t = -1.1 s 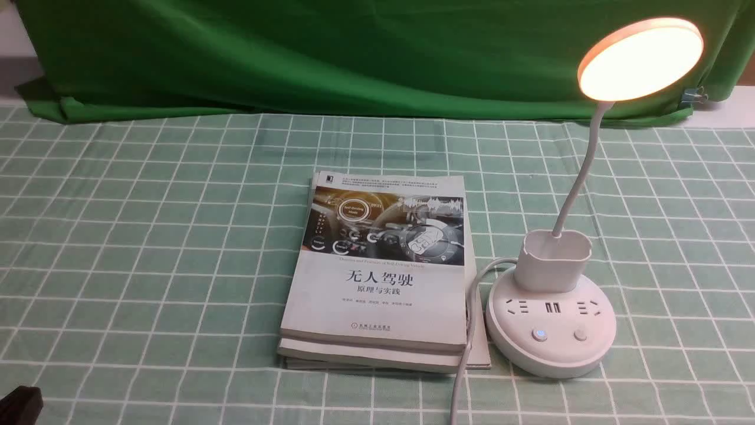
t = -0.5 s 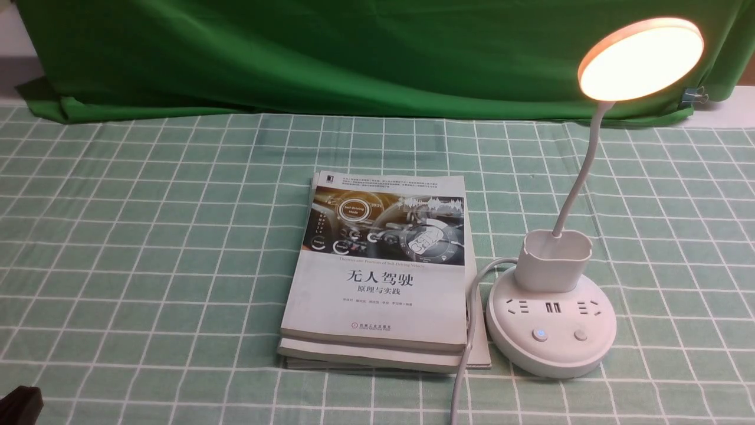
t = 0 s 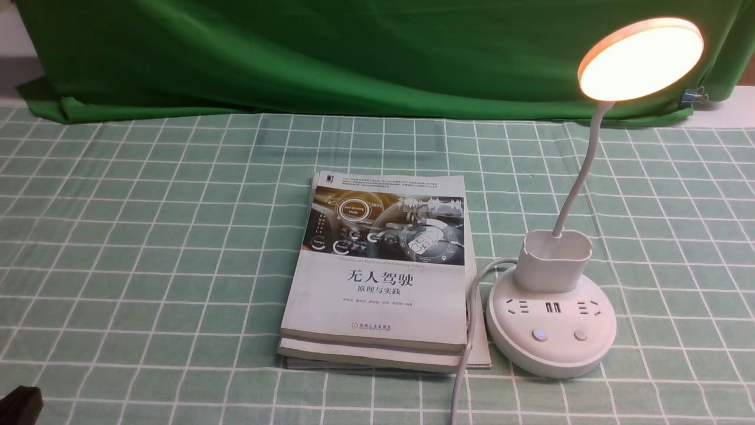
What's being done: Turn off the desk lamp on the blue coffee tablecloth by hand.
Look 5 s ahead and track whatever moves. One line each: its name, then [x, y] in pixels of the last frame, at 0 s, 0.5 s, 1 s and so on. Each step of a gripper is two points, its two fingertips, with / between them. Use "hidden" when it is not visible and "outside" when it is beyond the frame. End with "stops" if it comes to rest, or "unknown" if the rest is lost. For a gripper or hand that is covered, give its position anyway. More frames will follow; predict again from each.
robot's right gripper: outside outside outside [738, 372]/[743, 371] [614, 338]/[617, 338] [583, 329]/[586, 329] [575, 323]/[578, 323] [578, 300]/[581, 299] [577, 328]/[580, 328] [579, 307]/[582, 306] [576, 327]/[579, 326]

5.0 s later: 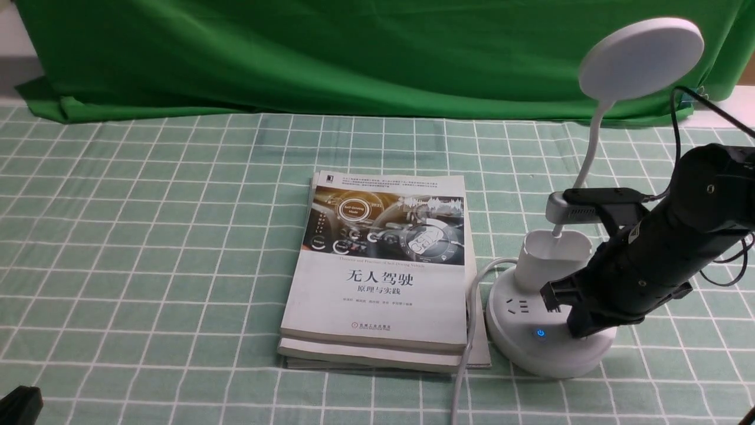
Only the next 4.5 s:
robot's right gripper: [576, 327]/[579, 326] [595, 300]/[598, 299] [677, 354]/[682, 353] [719, 283]/[722, 282] outside outside outside outside stops

